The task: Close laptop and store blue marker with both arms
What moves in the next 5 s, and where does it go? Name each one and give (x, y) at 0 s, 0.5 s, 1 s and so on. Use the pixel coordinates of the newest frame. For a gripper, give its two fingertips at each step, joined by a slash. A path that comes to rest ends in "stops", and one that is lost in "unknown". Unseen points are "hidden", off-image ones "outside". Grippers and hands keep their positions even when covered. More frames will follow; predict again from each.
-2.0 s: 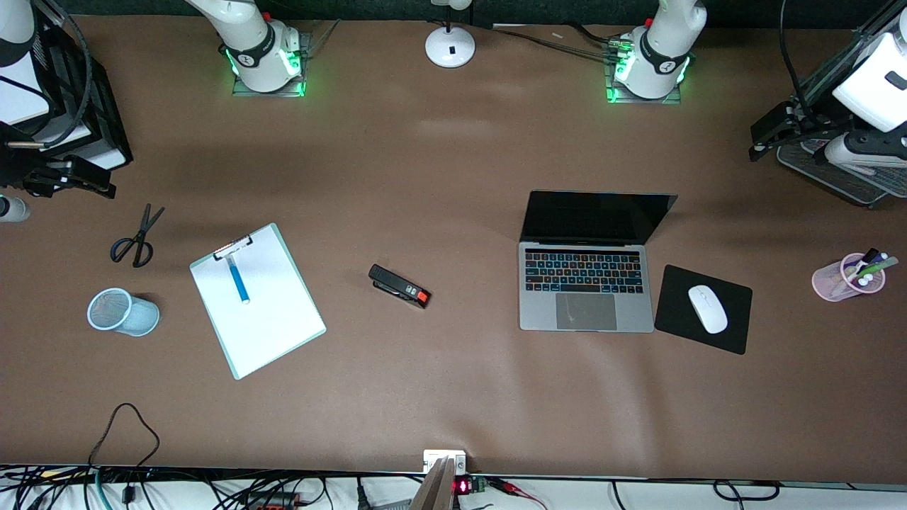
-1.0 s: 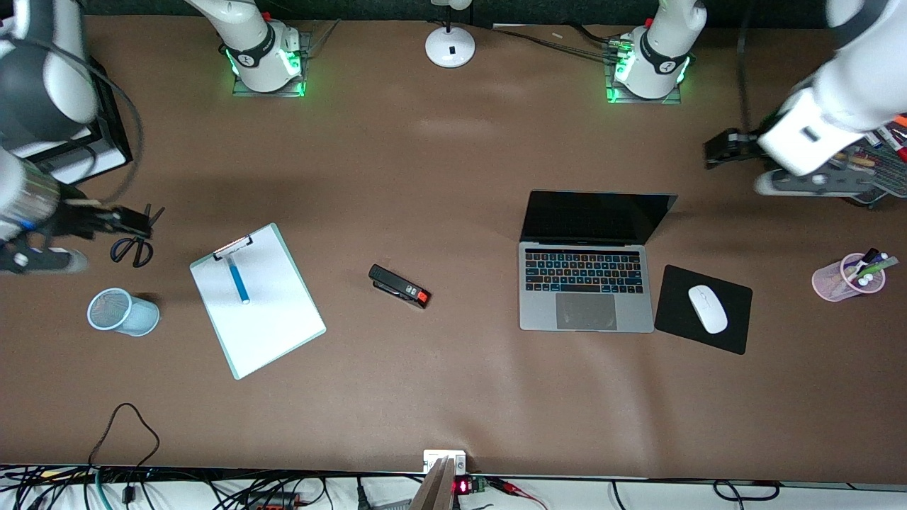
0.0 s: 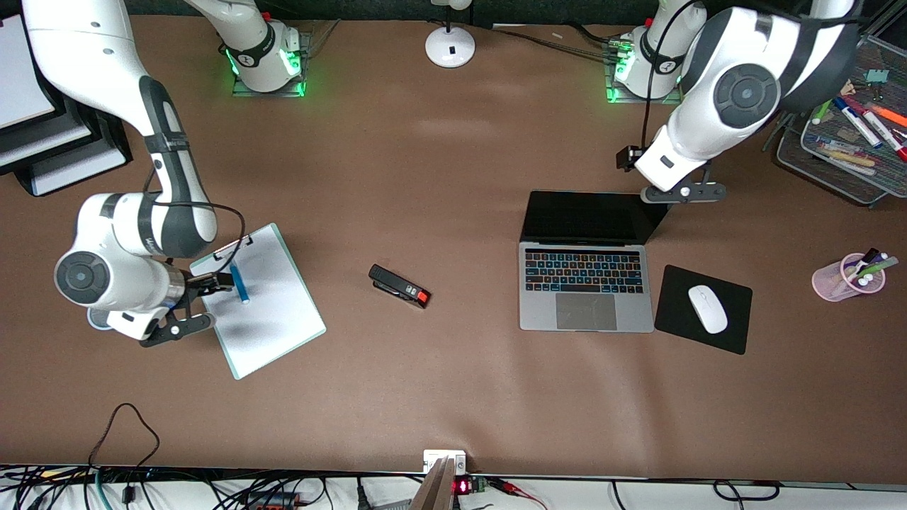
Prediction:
silver laptop: (590, 261) (590, 261) (590, 261) (589, 266) (588, 276) (587, 285) stops
blue marker: (237, 278) (237, 278) (237, 278) (237, 278) (237, 278) (237, 278) (237, 278) (237, 278) (235, 279) (223, 283) (196, 281)
robot's left gripper: (627, 167)/(673, 165) (608, 174)/(651, 174) (592, 188)/(634, 190) (589, 201)/(630, 204) (583, 222)/(624, 224) (581, 247)/(621, 248) (579, 271)/(618, 273) (572, 293)/(608, 295) (577, 300)/(613, 301) (604, 290)/(646, 291) (662, 241)/(717, 240)
robot's right gripper: (186, 300)/(226, 288) (208, 307)/(245, 293) (222, 306)/(255, 293) (226, 304)/(255, 292) (227, 303)/(250, 293) (230, 302)/(249, 294) (232, 301)/(248, 294) (236, 300)/(246, 295) (238, 299)/(244, 296) (227, 311)/(234, 308) (198, 310)/(206, 306)

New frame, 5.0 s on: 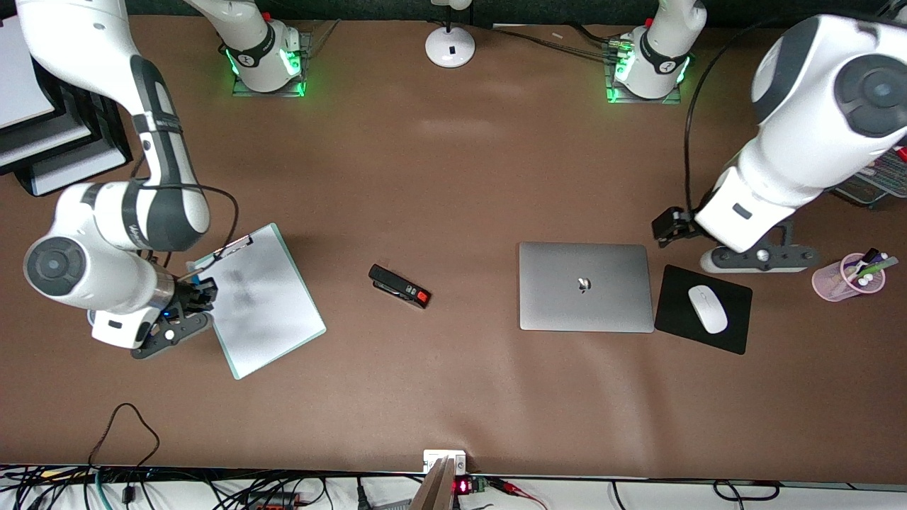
blue marker: (196, 281) hidden (122, 301) (115, 289) (109, 277) (104, 272) (108, 282) (110, 290) (112, 297) (115, 303) (118, 307)
robot's left gripper: (659, 243)/(714, 242) (706, 190)/(767, 185) (744, 160)/(811, 159) (743, 151)/(810, 151) (731, 146)/(794, 146) (723, 144)/(785, 146) (726, 143)/(788, 149) (729, 146)/(792, 152) (732, 147)/(795, 153) (722, 145)/(782, 152) (719, 146)/(779, 154)
robot's right gripper: (200, 310)/(208, 306) (164, 318)/(172, 311) (138, 314)/(144, 305) (130, 292)/(132, 283) (120, 272)/(120, 264) (113, 264)/(113, 256) (119, 273)/(118, 266) (129, 284)/(128, 277) (120, 293)/(119, 286) (125, 295)/(125, 288) (106, 310)/(111, 278)

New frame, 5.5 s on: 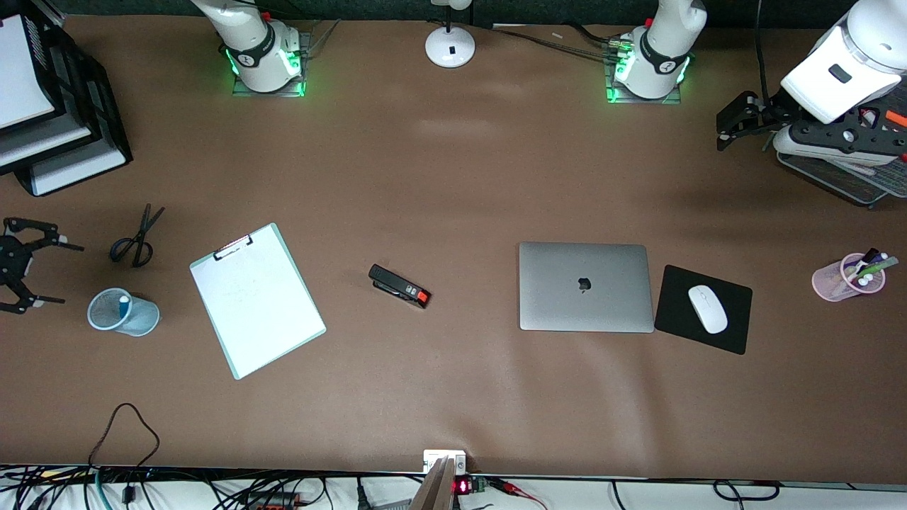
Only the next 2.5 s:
robot's right gripper: (67, 299)/(84, 253) (67, 269)/(94, 222) (100, 244)/(136, 216) (115, 199)/(168, 198) (26, 175)/(85, 181) (30, 160)/(89, 166)

